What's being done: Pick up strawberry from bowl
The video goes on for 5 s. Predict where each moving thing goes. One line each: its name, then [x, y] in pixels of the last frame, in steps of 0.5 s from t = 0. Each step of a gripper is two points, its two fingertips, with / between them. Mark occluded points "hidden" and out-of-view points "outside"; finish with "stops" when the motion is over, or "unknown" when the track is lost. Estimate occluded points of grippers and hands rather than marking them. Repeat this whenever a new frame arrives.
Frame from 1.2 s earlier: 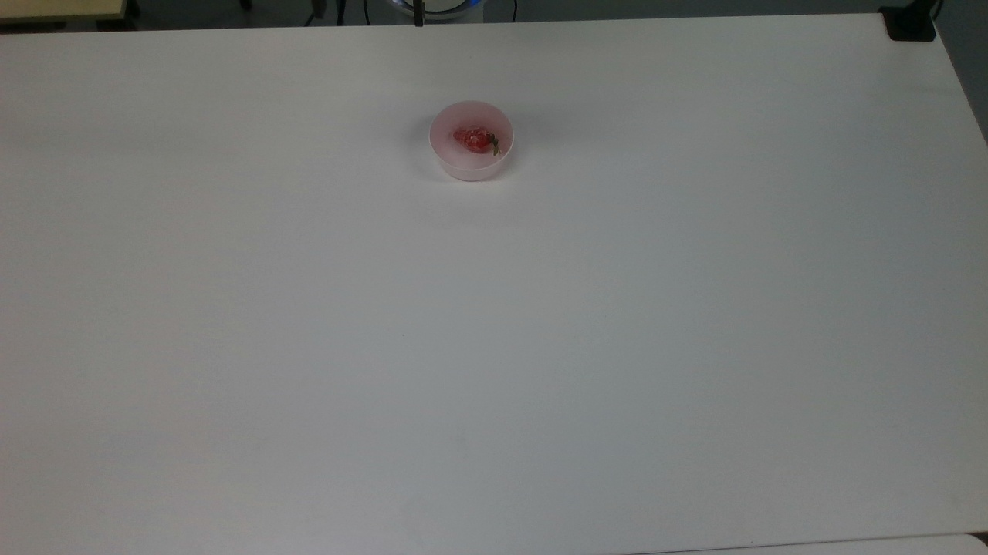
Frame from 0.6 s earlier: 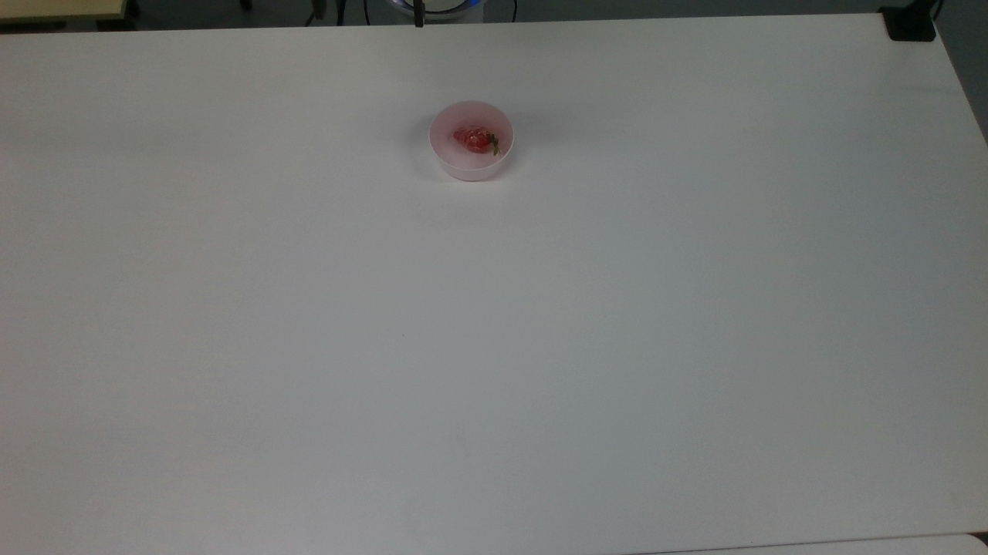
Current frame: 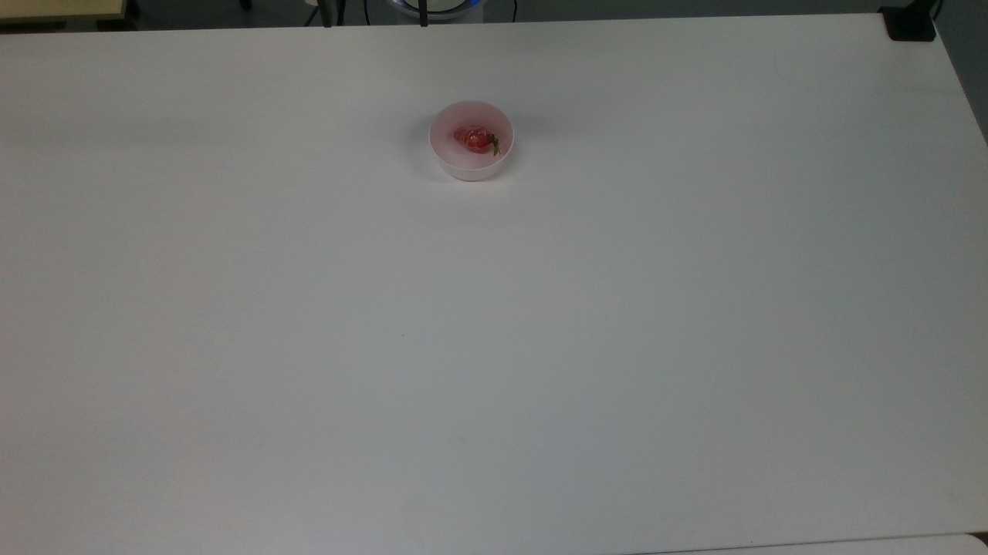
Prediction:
red strawberry with green leaves: [480, 140] [480, 140] [480, 140] [480, 140] [480, 141] [480, 144] [475, 148] [448, 136] [385, 101] [334, 111] [307, 126]
gripper: [334, 21]/[419, 19] [392, 61]/[464, 60] [422, 118]/[483, 112] [437, 136]/[480, 102] [460, 146]/[487, 120] [460, 151]/[484, 127] [464, 154]/[480, 138] [443, 150]/[461, 134] [377, 105]/[401, 91] [292, 110]/[317, 103] [282, 122]/[322, 113]

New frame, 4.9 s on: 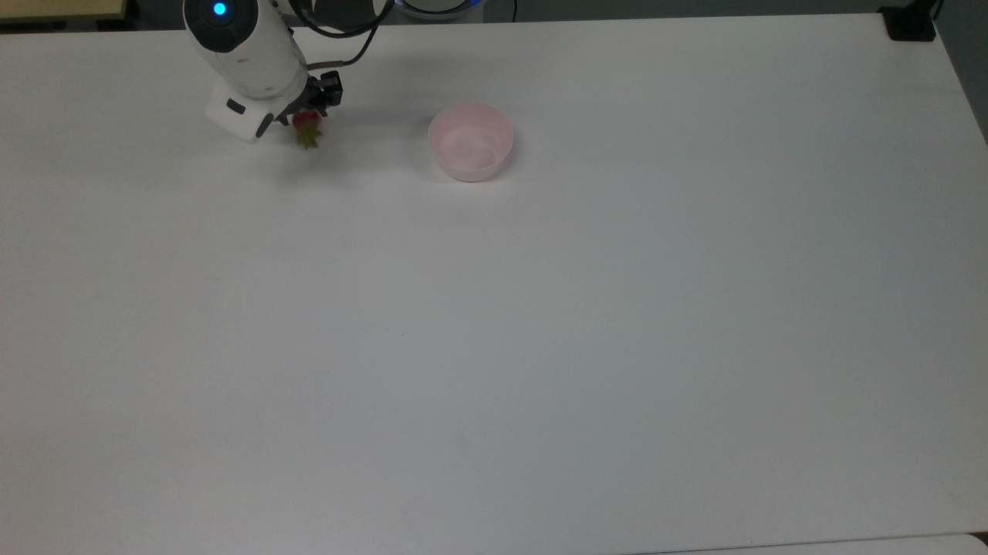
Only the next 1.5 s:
gripper: [288, 122]/[321, 114] [253, 79]/[320, 69] outside outside

